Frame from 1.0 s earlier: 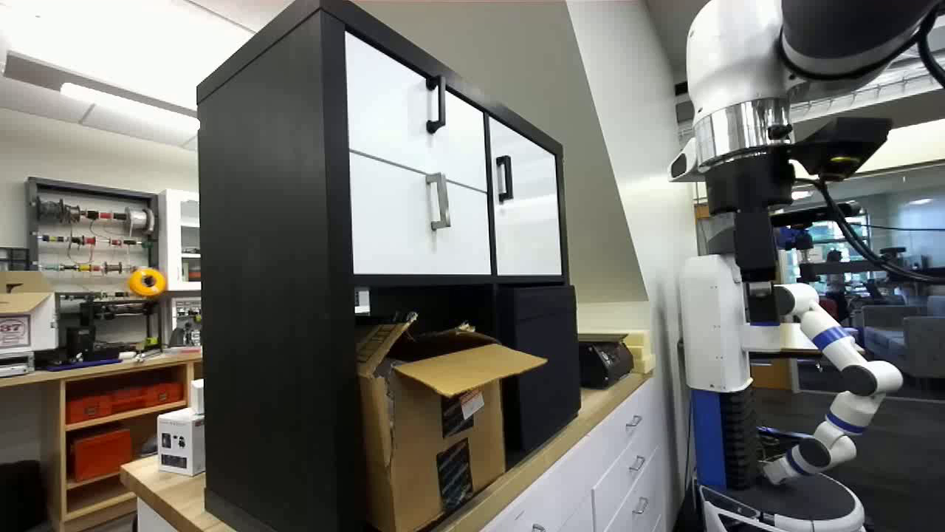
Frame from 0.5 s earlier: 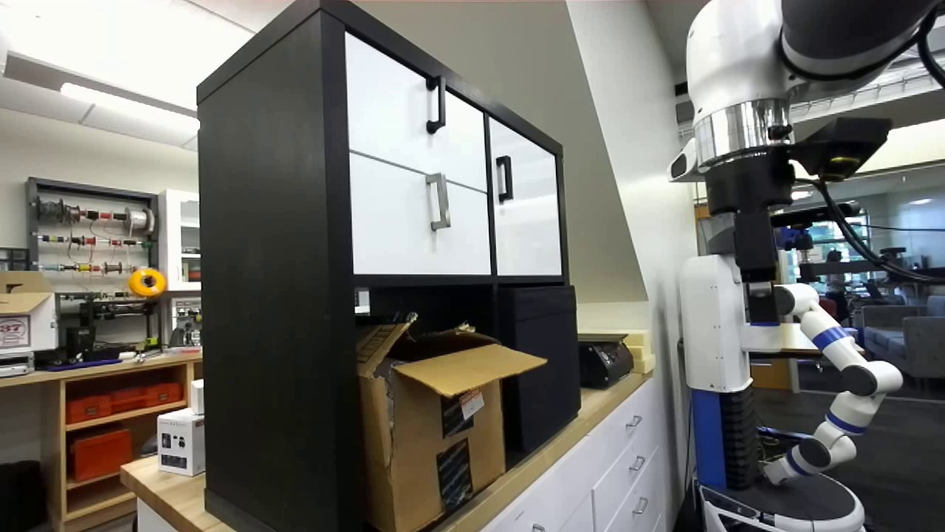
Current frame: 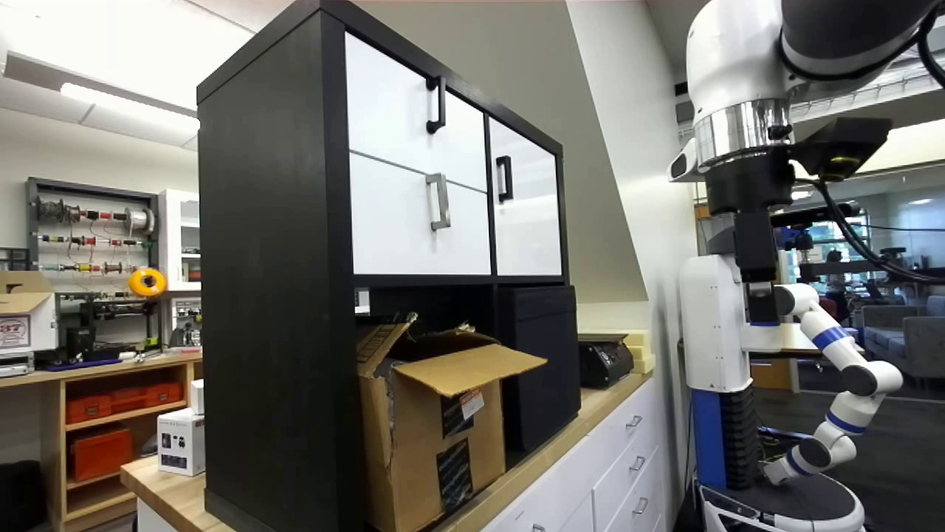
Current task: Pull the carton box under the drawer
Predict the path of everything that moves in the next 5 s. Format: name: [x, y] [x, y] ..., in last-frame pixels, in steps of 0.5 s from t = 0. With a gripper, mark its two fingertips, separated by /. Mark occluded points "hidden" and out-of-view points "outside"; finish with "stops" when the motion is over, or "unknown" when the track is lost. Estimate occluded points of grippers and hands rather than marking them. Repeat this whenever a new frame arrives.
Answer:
gripper: [760, 314]/[762, 321] [759, 314]/[762, 321] [724, 316]/[725, 325] [653, 334]/[651, 347] [583, 327]/[586, 341] [521, 309]/[537, 325] [484, 316]/[509, 336] [455, 328]/[482, 355] [435, 360]/[465, 392] [423, 373]/[455, 409] [412, 340]/[443, 377]

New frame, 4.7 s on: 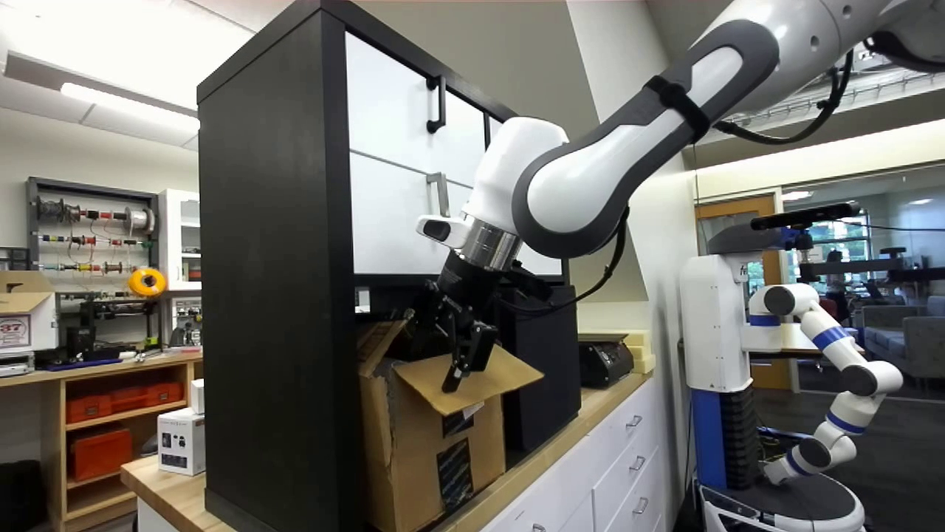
brown cardboard box: [419, 423] [419, 423] [419, 423] [419, 423] [422, 423] [434, 425] [450, 427] [465, 430] [477, 432] stops
gripper: [415, 353]/[447, 390] [411, 349]/[443, 386] [406, 378]/[430, 407] [415, 389]/[424, 400] [426, 393]/[432, 400] [451, 394]/[457, 400] [485, 401]/[492, 408] [515, 408]/[524, 416] [537, 411]/[548, 421] [528, 371]/[560, 402] [532, 317]/[571, 352]

